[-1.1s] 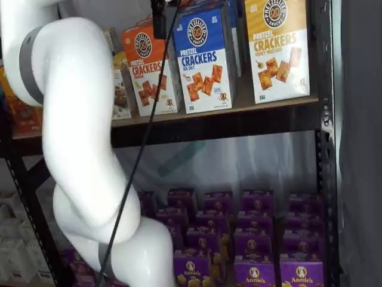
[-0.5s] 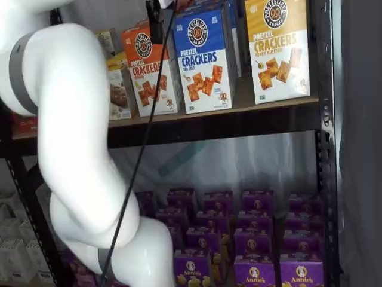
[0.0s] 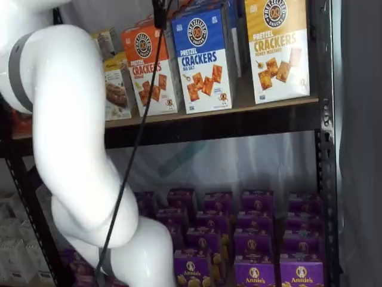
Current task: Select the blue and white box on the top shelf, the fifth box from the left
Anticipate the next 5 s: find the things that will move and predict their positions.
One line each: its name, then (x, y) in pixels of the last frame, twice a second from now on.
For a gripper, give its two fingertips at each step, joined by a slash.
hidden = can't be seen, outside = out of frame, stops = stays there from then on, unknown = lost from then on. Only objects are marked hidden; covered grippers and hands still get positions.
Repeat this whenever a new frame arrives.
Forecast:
robot gripper: (160, 28)/(166, 20) (173, 28)/(178, 20) (186, 29)/(191, 22) (190, 32)/(195, 25) (192, 35)/(196, 27) (191, 33)/(196, 26) (190, 31)/(196, 25) (192, 35)/(197, 28) (193, 37)/(198, 30) stops

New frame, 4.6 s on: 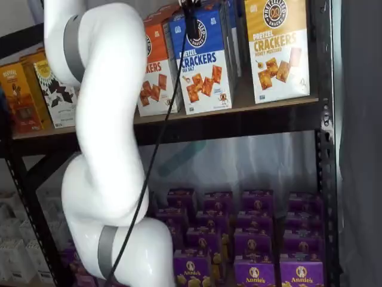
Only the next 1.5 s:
blue and white pretzel crackers box: (203, 60) (200, 60) (196, 62) (187, 68)
robot gripper: (193, 39)/(198, 32) (190, 38)/(195, 32) (185, 40)/(191, 33) (175, 46)/(182, 39)

